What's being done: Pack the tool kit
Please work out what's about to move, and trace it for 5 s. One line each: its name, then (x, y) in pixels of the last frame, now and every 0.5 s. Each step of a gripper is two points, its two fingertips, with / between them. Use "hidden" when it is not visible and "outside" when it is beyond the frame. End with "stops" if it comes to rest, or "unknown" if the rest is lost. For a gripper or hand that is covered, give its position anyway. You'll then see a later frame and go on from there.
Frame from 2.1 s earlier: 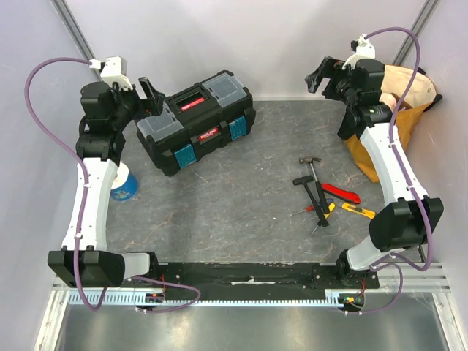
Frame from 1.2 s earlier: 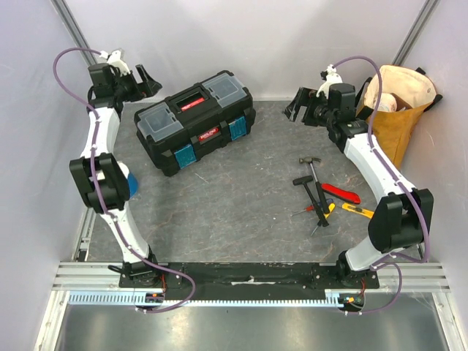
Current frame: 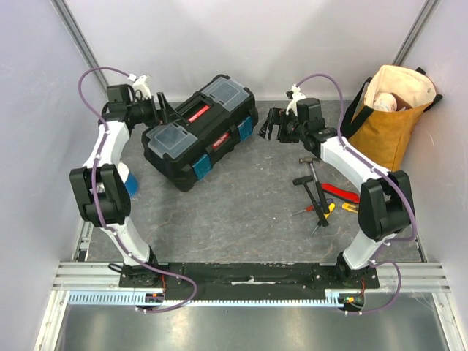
black toolbox with blue latches: (200, 132) (210, 141) (212, 138) (216, 134) stops
robot's left gripper: (168, 119)/(181, 117) (177, 137)/(190, 132) (185, 134)/(196, 129) (167, 120)/(184, 111) (150, 127)/(166, 116) (178, 143)/(191, 134) (185, 149)/(198, 140) (187, 148)/(200, 140) (187, 147)/(200, 139) (188, 143)/(203, 136) (188, 140)/(205, 134)
robot's right gripper: (258, 133)/(277, 135) (243, 137)/(256, 143) (242, 125)/(251, 132) (263, 119)/(278, 128) (271, 143)/(286, 153) (241, 150)/(250, 159) (239, 154)/(247, 163) (238, 155)/(239, 167) stops

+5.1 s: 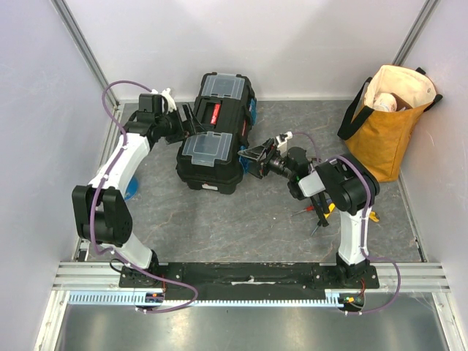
robot's left gripper: (188, 140)/(205, 134) (189, 137)/(207, 131) (193, 135)/(211, 129) (194, 135)/(211, 128) (183, 131)/(202, 124) (188, 103)/(205, 98) (195, 104)/(212, 100) (199, 98)/(214, 93) (207, 101)/(220, 97) stops
robot's right gripper: (238, 155)/(241, 166) (240, 153)/(245, 163) (248, 153)/(251, 163) (261, 161)/(263, 174) (279, 128)/(293, 138) (264, 119)/(278, 129) (258, 110)/(266, 121) (257, 110)/(256, 121) (255, 113)/(254, 123) (252, 111)/(253, 122) (251, 110)/(254, 121)

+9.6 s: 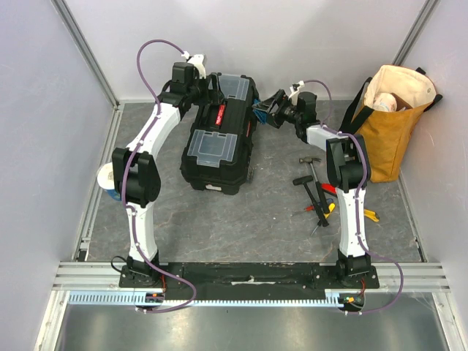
black toolbox with blue latches: (220, 135) (221, 135) (223, 136) (224, 137) (224, 137) (224, 136) (226, 136) (226, 136) (226, 136) (226, 136) (235, 138)
robot's left gripper: (206, 102)/(225, 103) (207, 102)/(225, 102) (212, 104)/(229, 104) (212, 104)/(227, 104) (212, 104)/(226, 104) (211, 103)/(225, 103) (211, 103)/(225, 103) (205, 110)/(221, 109) (197, 127)/(212, 122) (192, 130)/(201, 124) (206, 129)/(211, 126)
robot's right gripper: (252, 109)/(259, 118) (256, 102)/(257, 113) (264, 113)/(264, 123) (262, 119)/(267, 124) (264, 119)/(271, 122) (266, 116)/(279, 121) (301, 119)/(314, 131) (290, 115)/(304, 126) (253, 103)/(270, 110) (222, 106)/(237, 110) (208, 111)/(222, 114)

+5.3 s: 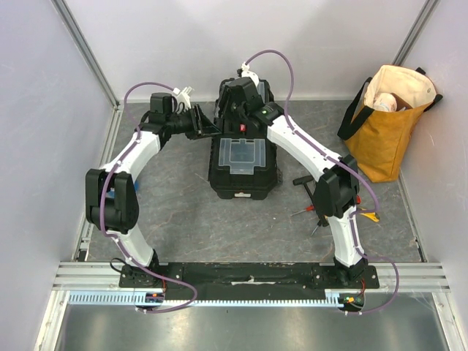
black toolbox with blue latches: (244, 140) (244, 140) (244, 140) (242, 139) (239, 138) (238, 137) (235, 135) (231, 133) (226, 131) (217, 129) (209, 128)
robot's left gripper: (216, 133)/(220, 131) (212, 133)/(217, 130) (210, 133)/(216, 130) (210, 134)/(216, 131) (210, 129)/(217, 125) (226, 126)/(235, 123) (227, 123)/(232, 120) (227, 117)/(230, 114) (216, 104)/(220, 102) (204, 101)/(207, 98) (172, 102)/(174, 99)
robot's right gripper: (215, 111)/(229, 115) (218, 115)/(235, 118) (215, 114)/(231, 118) (212, 113)/(229, 118) (214, 103)/(223, 113) (217, 101)/(224, 111) (247, 99)/(258, 109) (274, 118)/(287, 128) (271, 132)/(286, 138) (251, 141)/(266, 144) (250, 140)/(263, 144)

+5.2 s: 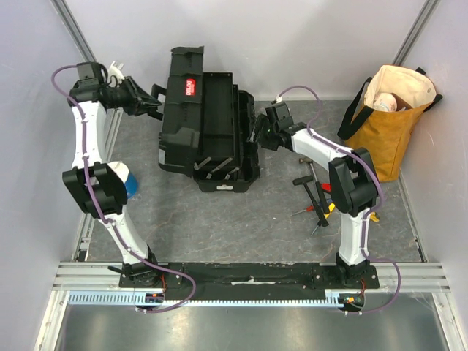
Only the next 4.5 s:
black toolbox with blue latches: (207, 127) (212, 129) (210, 129) (204, 129) (200, 129) (202, 131) (213, 134) (215, 137) stops
robot's left gripper: (156, 105)/(158, 102) (157, 118)/(159, 115) (150, 117)/(152, 114) (149, 117)/(151, 114) (141, 118)/(147, 112) (138, 124)/(143, 117) (152, 138)/(157, 132) (149, 141)/(155, 136) (127, 130)/(136, 124) (126, 98)/(144, 87)
robot's right gripper: (252, 140)/(264, 145) (262, 141)/(274, 146) (297, 139)/(309, 145) (262, 130)/(283, 134) (250, 147)/(267, 148) (256, 148)/(267, 150) (269, 148)/(280, 151) (269, 149)/(280, 152) (265, 142)/(280, 147) (297, 120)/(317, 129)

